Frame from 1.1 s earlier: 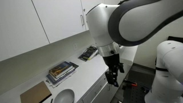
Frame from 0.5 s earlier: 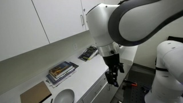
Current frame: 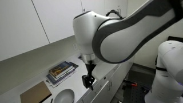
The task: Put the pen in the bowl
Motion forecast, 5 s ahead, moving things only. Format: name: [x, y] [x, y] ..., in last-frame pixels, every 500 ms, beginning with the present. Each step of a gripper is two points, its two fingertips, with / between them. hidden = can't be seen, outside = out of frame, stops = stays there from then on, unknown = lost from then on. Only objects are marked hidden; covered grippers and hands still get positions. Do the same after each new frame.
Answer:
gripper: [103, 78]/[92, 89] [85, 89]/[71, 96] [70, 99]/outside outside [58, 102]/outside outside outside outside outside outside outside

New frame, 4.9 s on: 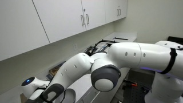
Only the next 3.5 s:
gripper: outside outside outside outside outside [49, 102]/[48, 102] [58, 102]/[57, 102] [64, 101]/[63, 100]

